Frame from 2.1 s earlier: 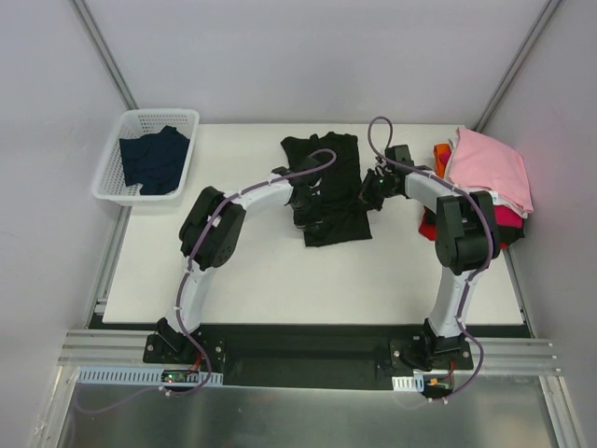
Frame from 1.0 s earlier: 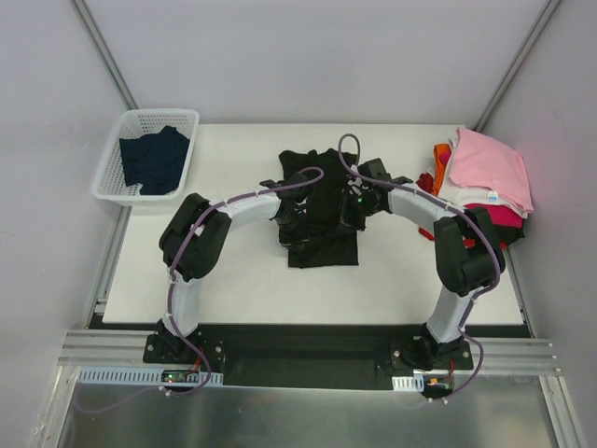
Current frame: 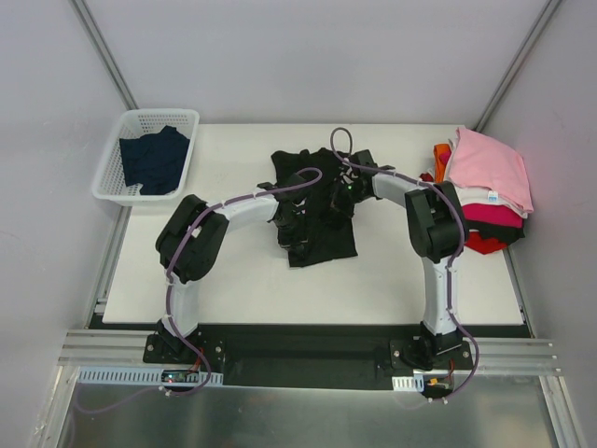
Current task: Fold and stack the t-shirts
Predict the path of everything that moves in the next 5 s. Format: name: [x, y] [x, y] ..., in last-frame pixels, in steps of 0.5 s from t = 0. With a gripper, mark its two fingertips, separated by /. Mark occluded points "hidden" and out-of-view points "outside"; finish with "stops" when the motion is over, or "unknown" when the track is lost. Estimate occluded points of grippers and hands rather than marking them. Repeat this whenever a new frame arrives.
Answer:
black t-shirt: [316, 206] [317, 209] [317, 212] [314, 217] [314, 217] [314, 217] [314, 217] [314, 217] [314, 217] [314, 218] [314, 222]
robot's left gripper: [303, 256]/[303, 256] [303, 256]/[304, 256] [298, 265]/[299, 265] [313, 232]/[344, 228] [295, 212]/[325, 205] [260, 179]/[286, 168] [263, 181]/[288, 170] [272, 172]/[291, 156] [279, 175]/[293, 162] [284, 176]/[286, 174] [284, 176]/[285, 175]
robot's right gripper: [320, 219]/[320, 219] [333, 219]/[333, 219] [342, 192]/[342, 192] [342, 197]/[342, 197] [336, 204]/[349, 212] [349, 169]/[368, 184] [348, 162]/[363, 179] [346, 152]/[357, 171] [332, 154]/[343, 172] [336, 173]/[336, 173] [336, 174]/[336, 174]

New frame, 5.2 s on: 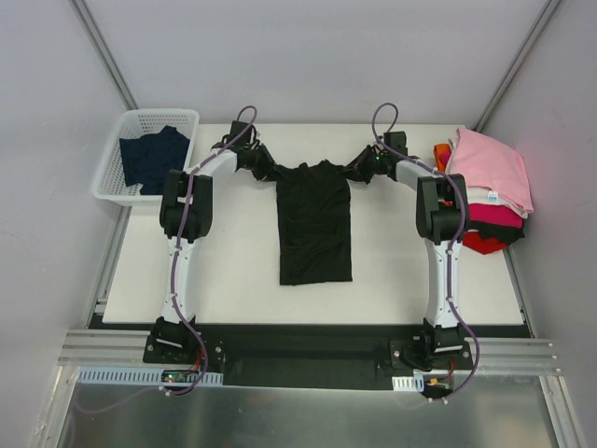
black t-shirt: [314, 223] [317, 220] [316, 229] [317, 245] [317, 261] [317, 273] [320, 288] stops
robot's left gripper: [286, 177]/[287, 176] [294, 168]/[295, 166] [295, 184]/[296, 183] [295, 207]/[296, 206] [294, 228]/[296, 228] [293, 242]/[294, 241] [279, 279]/[284, 277] [270, 292]/[275, 290] [279, 264]/[280, 263] [287, 256]/[288, 255] [288, 258]/[289, 257]
robot's right gripper: [338, 174]/[338, 174] [341, 170]/[341, 170] [342, 198]/[342, 198] [347, 223]/[347, 223] [349, 246]/[349, 246] [348, 259]/[348, 259] [355, 296]/[359, 297] [357, 297]/[385, 301] [361, 278]/[361, 278] [352, 277]/[352, 277] [333, 309]/[333, 309]

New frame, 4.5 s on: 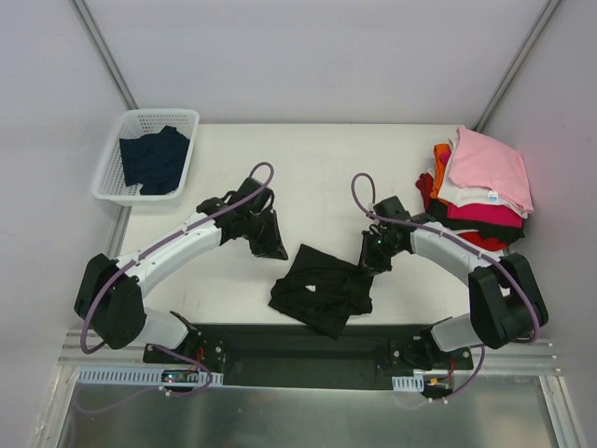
robot's left gripper: [287, 256]/[287, 256] [289, 256]/[290, 255] [278, 272]/[279, 272] [316, 259]/[317, 258] [299, 298]/[300, 298] [277, 317]/[277, 317] [305, 284]/[305, 284] [316, 280]/[317, 280] [311, 269]/[312, 269] [311, 265]/[312, 265] [308, 261]/[309, 261]
robot's right gripper: [355, 276]/[355, 276] [335, 302]/[335, 302] [329, 328]/[329, 328] [340, 284]/[340, 284] [328, 316]/[328, 316] [319, 330]/[319, 330] [323, 302]/[323, 302] [334, 306]/[334, 306] [332, 305]/[332, 305] [341, 313]/[341, 313] [346, 333]/[346, 333]

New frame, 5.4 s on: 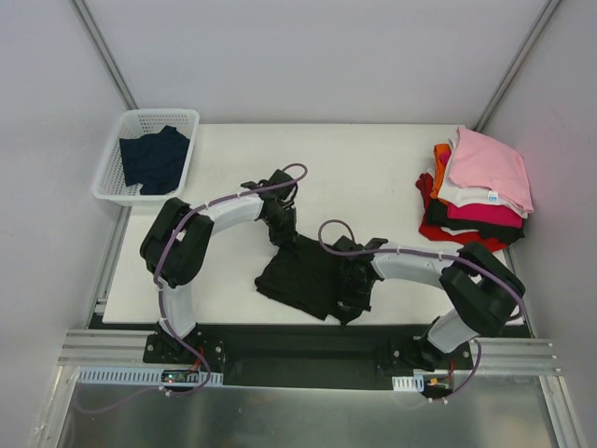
black t-shirt: [309, 276] [306, 268] [299, 254] stops
robot's left gripper: [297, 251]/[298, 250] [293, 247]/[293, 247] [279, 236]/[279, 235] [274, 230]/[280, 228] [247, 220]/[278, 207] [186, 269]/[222, 252] [178, 258]/[214, 237] [168, 270]/[202, 252] [175, 281]/[206, 269] [174, 282]/[203, 275] [204, 263]/[231, 253]
robot's right gripper: [342, 323]/[342, 323] [342, 291]/[342, 291] [354, 284]/[354, 284] [355, 275]/[363, 277] [360, 275]/[391, 285] [387, 298]/[420, 309] [396, 301]/[425, 316] [402, 296]/[433, 310] [415, 293]/[443, 306] [412, 276]/[439, 290] [426, 232]/[467, 242]

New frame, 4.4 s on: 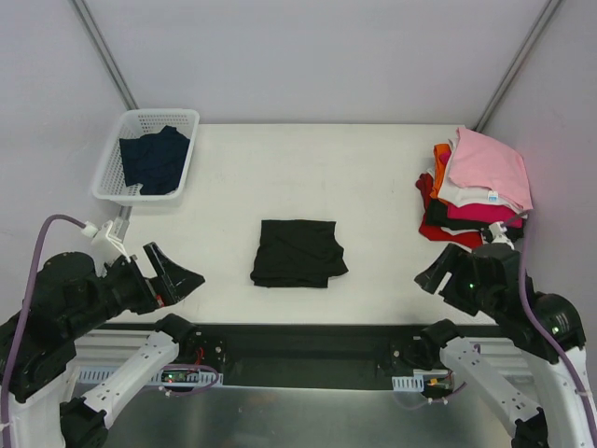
robot's left gripper: [174, 283]/[204, 274] [192, 273]/[220, 264] [210, 230]/[245, 217] [218, 245]/[247, 228] [235, 248]/[259, 232] [241, 254]/[264, 237] [266, 257]/[287, 241] [262, 247]/[287, 232] [265, 206]/[290, 192] [260, 223]/[283, 211] [256, 227]/[280, 215]
robot's right gripper: [418, 277]/[443, 291] [423, 251]/[462, 263] [376, 228]/[411, 230] [357, 238]/[387, 244] [348, 250]/[375, 260] [339, 248]/[365, 260] [313, 247]/[337, 258] [331, 242]/[357, 251] [412, 188]/[412, 188] [488, 173]/[488, 173] [511, 199]/[511, 199]

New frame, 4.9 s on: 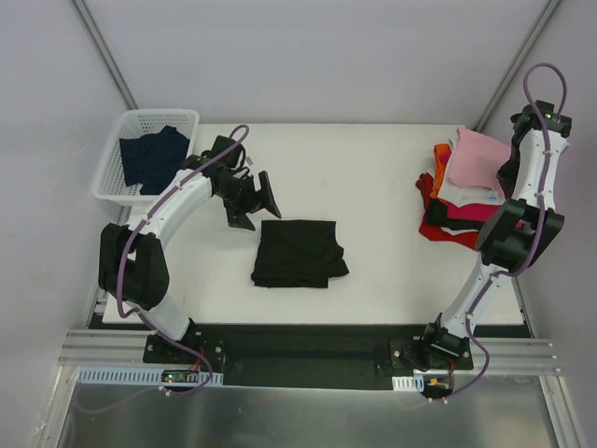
stack of folded t-shirts with pink top: [476, 190] [474, 190] [472, 190] [459, 188] [442, 186] [429, 190] [414, 196] [406, 201] stops
robot's left gripper: [256, 227]/[280, 215] [254, 227]/[280, 216] [255, 229]/[280, 217] [256, 229]/[281, 217] [259, 229]/[284, 217] [259, 230]/[284, 218] [257, 235]/[282, 223] [254, 240]/[280, 228] stops
robot's right gripper: [511, 199]/[511, 199] [477, 212]/[477, 212] [468, 219]/[469, 220] [464, 220]/[465, 220] [442, 216]/[442, 216] [432, 223]/[432, 223] [417, 231]/[417, 231] [406, 242]/[406, 242] [393, 242]/[419, 249] [397, 246]/[419, 251] [402, 247]/[423, 252]

